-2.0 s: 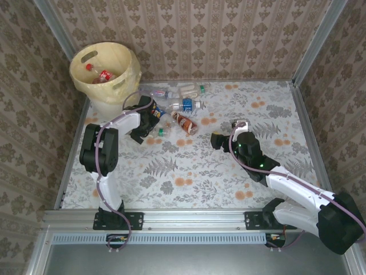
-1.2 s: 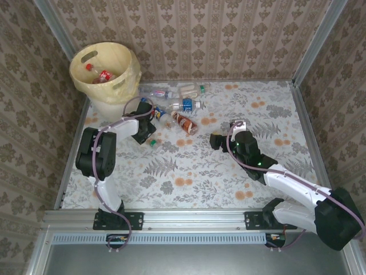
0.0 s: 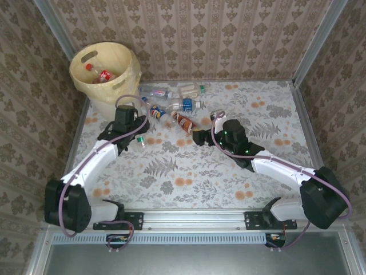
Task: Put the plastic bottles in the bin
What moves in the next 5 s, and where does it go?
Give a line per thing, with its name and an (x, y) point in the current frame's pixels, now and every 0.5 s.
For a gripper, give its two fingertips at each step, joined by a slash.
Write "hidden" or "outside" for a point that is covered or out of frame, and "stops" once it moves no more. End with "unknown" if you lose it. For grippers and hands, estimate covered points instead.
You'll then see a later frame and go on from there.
small clear bottle with green label: (138, 135) (135, 109) (123, 84) (111, 65) (102, 65) hidden hidden hidden hidden hidden hidden
robot's left gripper: (134, 124)/(144, 121) (129, 93)/(140, 90) (112, 73)/(123, 68) (99, 47)/(111, 42) (89, 51)/(100, 46) (91, 63)/(110, 54) (95, 63)/(114, 54) (111, 57)/(131, 49) (127, 71)/(145, 64) (115, 88)/(134, 79) (110, 103)/(127, 92)
robot's right gripper: (194, 130)/(212, 124) (194, 130)/(211, 123) (196, 129)/(214, 121) (199, 130)/(217, 122) (201, 129)/(220, 121) (203, 129)/(222, 122) (204, 128)/(223, 122) (203, 133)/(222, 128) (197, 138)/(215, 132) (190, 137)/(206, 132) (183, 132)/(197, 127)

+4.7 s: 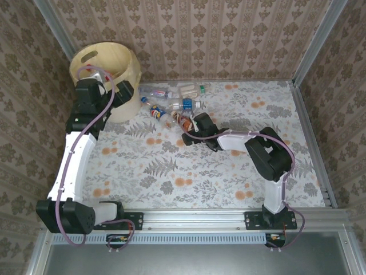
brown-labelled bottle: (185, 123) (183, 122) (188, 126) (191, 124) (190, 117) (190, 117) (190, 117) (186, 113) (171, 108) (158, 87) (141, 61)
robot's left gripper: (110, 96)/(128, 86) (111, 105)/(129, 95) (125, 107)/(141, 99) (158, 115)/(172, 108) (178, 114)/(190, 108) (189, 116)/(199, 112) (191, 118)/(198, 115) (186, 115)/(193, 111) (171, 109)/(179, 105) (156, 86)/(166, 84) (136, 59)/(150, 59)
robot's right gripper: (186, 136)/(202, 129) (185, 133)/(196, 128) (192, 137)/(201, 133) (193, 136)/(203, 132) (188, 131)/(198, 128) (187, 129)/(196, 126) (183, 132)/(195, 128) (183, 137)/(198, 127) (196, 127)/(216, 119) (204, 122)/(225, 118) (204, 123)/(225, 119)

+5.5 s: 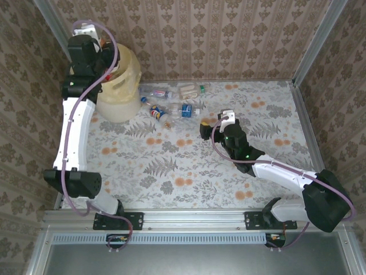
brown-labelled bottle: (106, 53) (98, 66) (91, 76) stops
robot's left gripper: (97, 50)/(111, 46) (88, 67)/(100, 61) (77, 76)/(93, 67) (77, 77)/(95, 66) (84, 70)/(105, 60) (119, 85)/(140, 77) (147, 103)/(165, 94) (155, 106)/(172, 97) (161, 102)/(178, 97) (145, 113)/(160, 105) (150, 119)/(161, 114)
robot's right gripper: (205, 122)/(225, 119) (205, 124)/(226, 121) (206, 124)/(226, 121) (206, 126)/(227, 122) (206, 128)/(226, 126) (206, 129)/(226, 128) (209, 130)/(228, 130) (205, 131)/(224, 126) (206, 131)/(224, 126) (208, 132)/(227, 128) (213, 134)/(232, 130)

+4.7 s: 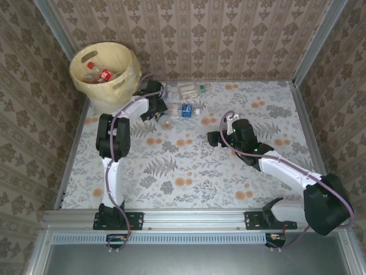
Pepsi bottle with blue cap: (158, 114) (155, 117) (154, 124) (154, 105) (140, 80) (107, 47) (90, 40) (100, 65) (105, 66) stops
robot's left gripper: (147, 116)/(160, 109) (151, 119)/(160, 115) (153, 126)/(160, 123) (157, 113)/(166, 112) (137, 74)/(147, 73) (99, 47)/(110, 43) (86, 47)/(96, 41) (82, 66)/(97, 54) (80, 64)/(98, 49) (97, 63)/(115, 50) (146, 61)/(165, 63)

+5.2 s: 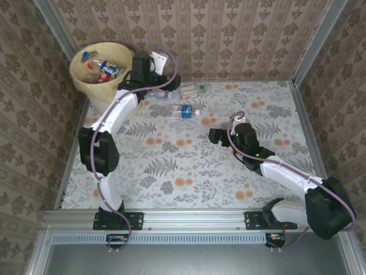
Pepsi bottle with blue cap: (105, 66) (105, 66) (105, 66) (105, 66) (105, 66) (105, 66) (105, 66) (105, 66) (104, 68) (102, 70) (100, 73)
blue-labelled water bottle with white cap: (184, 112) (184, 112) (184, 112) (184, 114) (179, 112) (166, 91) (156, 72) (128, 38) (119, 40) (117, 52) (115, 64)
robot's left gripper: (161, 71)/(179, 78) (176, 90)/(186, 104) (180, 99)/(186, 115) (185, 109)/(188, 120) (180, 112)/(184, 121) (165, 88)/(173, 94) (156, 71)/(165, 75) (124, 38)/(137, 38) (103, 34)/(114, 28) (98, 48)/(110, 34) (98, 50)/(112, 35)

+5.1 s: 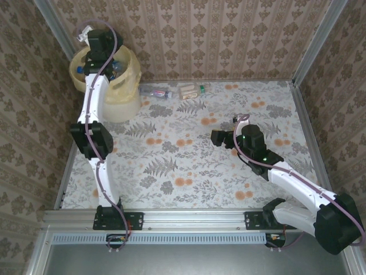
square clear bottle with green neck: (192, 91) (192, 91) (192, 91) (192, 91) (191, 91) (183, 97) (167, 111) (163, 113) stops
robot's left gripper: (98, 50)/(113, 35) (105, 48)/(121, 35) (125, 78)/(139, 69) (132, 90)/(147, 84) (143, 103)/(158, 100) (143, 113)/(159, 109) (137, 117)/(153, 110) (144, 114)/(161, 111) (152, 115)/(169, 116) (156, 118)/(171, 121) (158, 120)/(168, 122)
robot's right gripper: (214, 131)/(232, 129) (215, 129)/(234, 130) (206, 115)/(224, 119) (198, 83)/(214, 87) (189, 76)/(202, 79) (181, 85)/(192, 90) (159, 112)/(174, 112) (173, 102)/(190, 100) (216, 85)/(238, 84) (216, 112)/(235, 113) (216, 109)/(232, 111)

